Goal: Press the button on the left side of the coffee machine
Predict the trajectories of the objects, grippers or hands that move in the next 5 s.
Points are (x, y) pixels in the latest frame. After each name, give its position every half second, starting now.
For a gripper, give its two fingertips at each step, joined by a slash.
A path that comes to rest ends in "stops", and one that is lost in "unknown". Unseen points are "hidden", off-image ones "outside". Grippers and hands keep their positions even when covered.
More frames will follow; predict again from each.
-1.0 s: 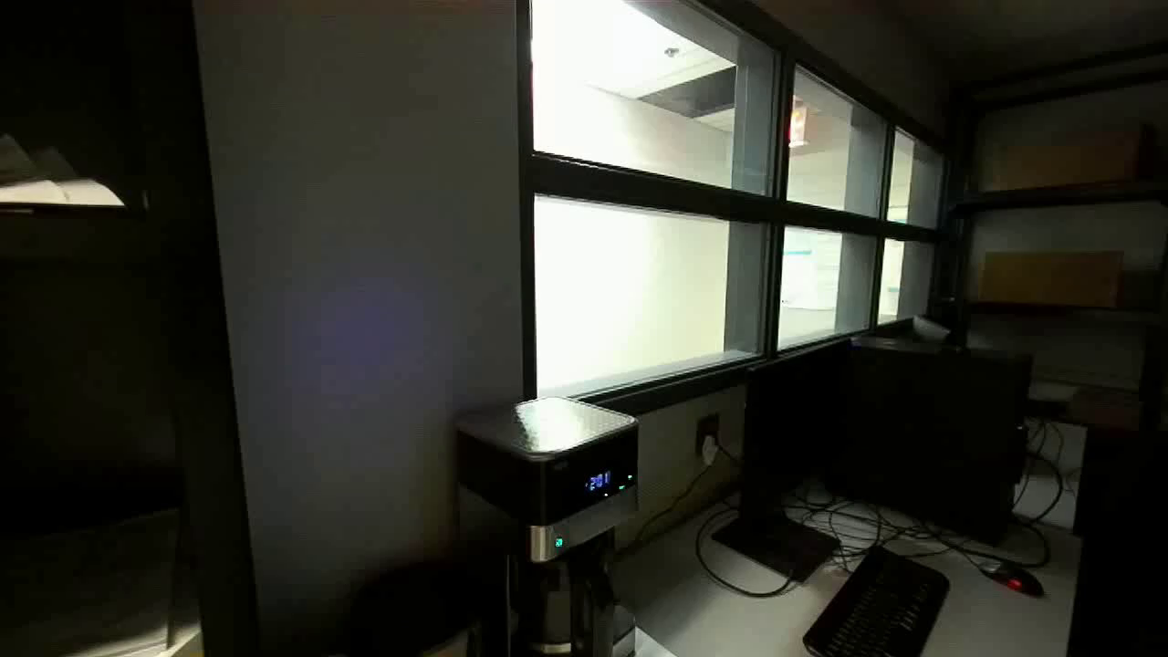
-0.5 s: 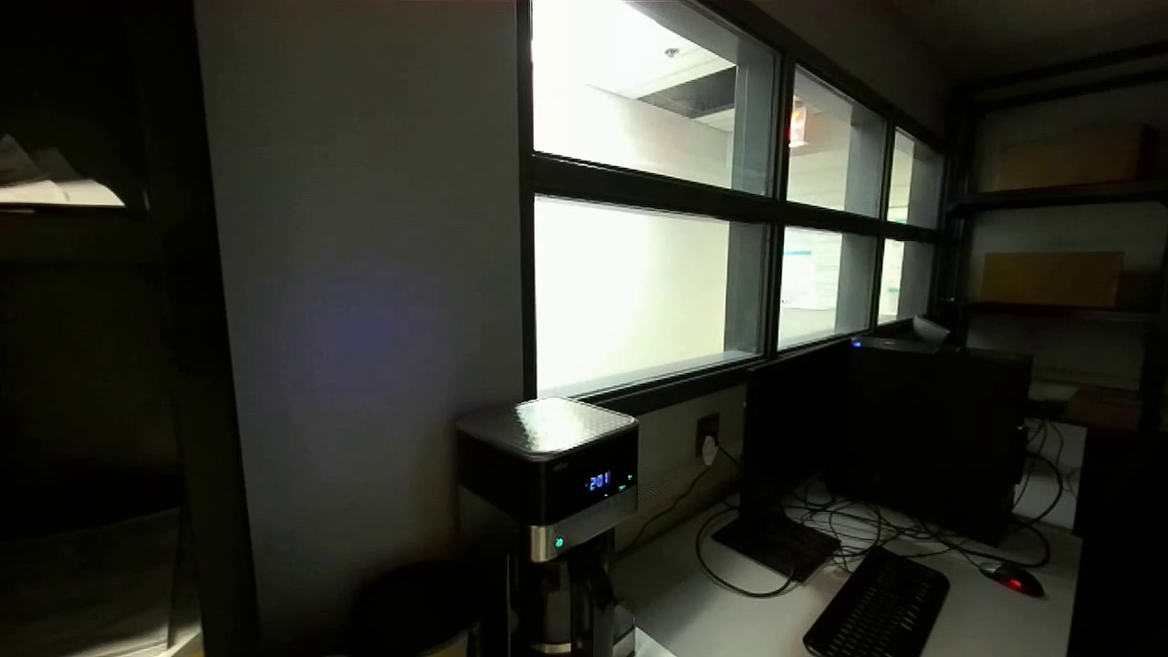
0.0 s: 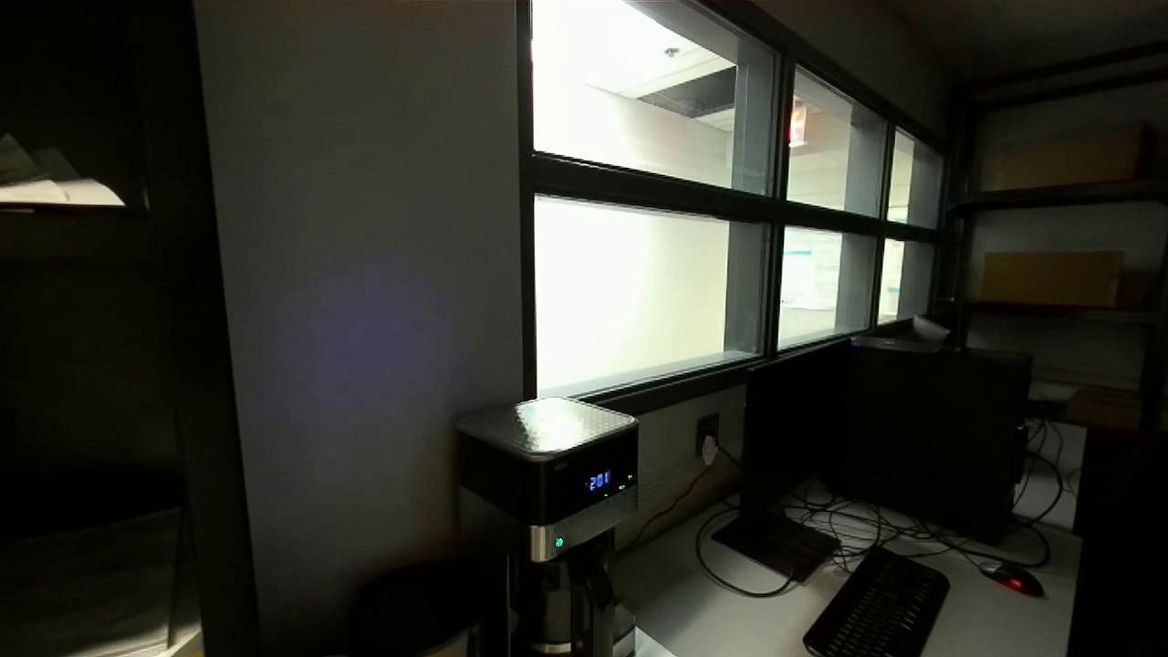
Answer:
gripper: outside (1087, 520)/(1144, 605) (935, 523)/(948, 561) (815, 511)/(815, 512) (718, 514)/(718, 515) (646, 548)/(646, 549) (608, 551)/(608, 552) (592, 539)/(592, 540) (586, 553)/(586, 554) (576, 547)/(576, 548) (572, 546)/(572, 547)

